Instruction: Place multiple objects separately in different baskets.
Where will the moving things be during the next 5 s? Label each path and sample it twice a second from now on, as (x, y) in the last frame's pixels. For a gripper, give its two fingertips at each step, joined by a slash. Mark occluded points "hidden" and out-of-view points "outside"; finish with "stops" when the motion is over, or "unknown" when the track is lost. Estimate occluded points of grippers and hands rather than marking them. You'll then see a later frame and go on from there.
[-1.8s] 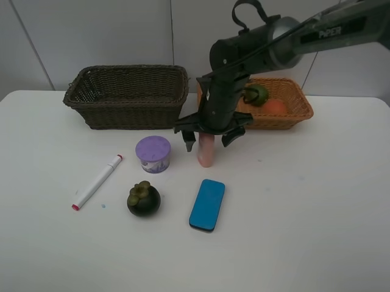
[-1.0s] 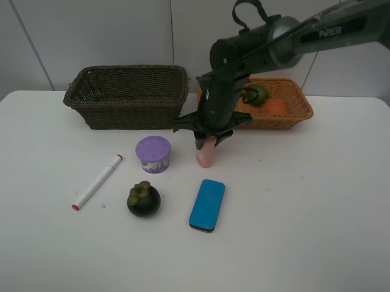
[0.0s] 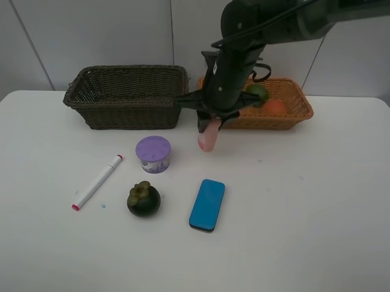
pink bottle: (210, 133) (197, 75) (176, 56) (164, 76) (161, 85) (162, 91) (163, 98) (158, 98) (155, 99) stops
right gripper: (201, 132)/(219, 129) (187, 71)/(208, 69) (167, 52)/(185, 51) (155, 71)/(172, 73) (153, 80)/(169, 83) (151, 84)/(171, 87) (144, 83)/(180, 88) (146, 78)/(181, 82) (155, 78)/(189, 79) (177, 91)/(214, 90) (179, 114)/(228, 123)

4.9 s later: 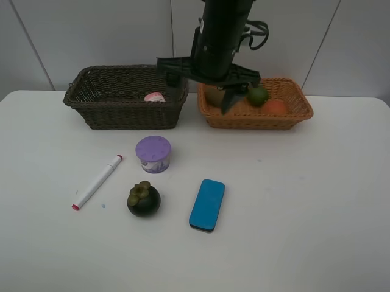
blue board eraser: (207, 205) (207, 205) (207, 205) (207, 205) (207, 205) (207, 205) (207, 205) (208, 201) (208, 196) (209, 191) (196, 155)
right gripper: (175, 103)/(224, 114) (198, 167)/(247, 170) (186, 185)/(234, 190) (184, 191)/(230, 197) (183, 201)/(228, 206) (183, 207)/(228, 213) (183, 209)/(227, 214) (185, 205)/(226, 210) (189, 200)/(225, 204) (192, 195)/(224, 198) (180, 160)/(210, 161)

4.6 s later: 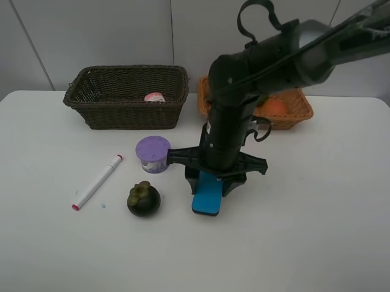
blue board eraser: (209, 189) (191, 141) (172, 94) (152, 56) (133, 60) (140, 67) (147, 74) (141, 91) (137, 99) stops
right gripper: (193, 194)/(224, 196) (175, 146)/(205, 148) (157, 99)/(187, 99) (139, 63)/(166, 62) (122, 71)/(144, 70) (130, 78)/(151, 78) (136, 85)/(158, 85) (133, 82)/(166, 82) (133, 82)/(169, 82) outside outside

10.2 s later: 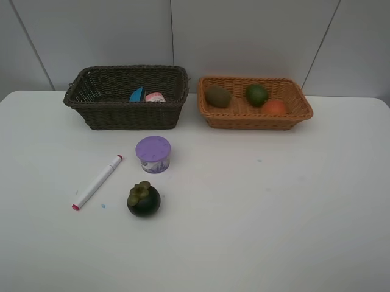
left gripper: outside outside outside outside outside outside (63, 162)/(65, 164) (76, 180)/(79, 182) (87, 185)/(90, 186) (85, 180)/(95, 183) (84, 175)/(100, 181)

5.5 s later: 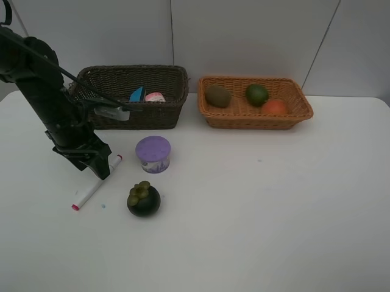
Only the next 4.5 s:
white marker with red ends: (97, 182) (97, 182) (97, 182) (97, 182) (97, 182) (95, 180) (94, 169) (101, 144) (109, 115) (118, 86)
left gripper: (83, 169)/(105, 178) (82, 173)/(104, 182) (81, 180)/(103, 189) (81, 184)/(103, 193) (81, 185)/(101, 194) (86, 186)/(93, 190) (84, 176)/(91, 179) (92, 152)/(99, 155) (104, 124)/(110, 127) (115, 96)/(121, 99)

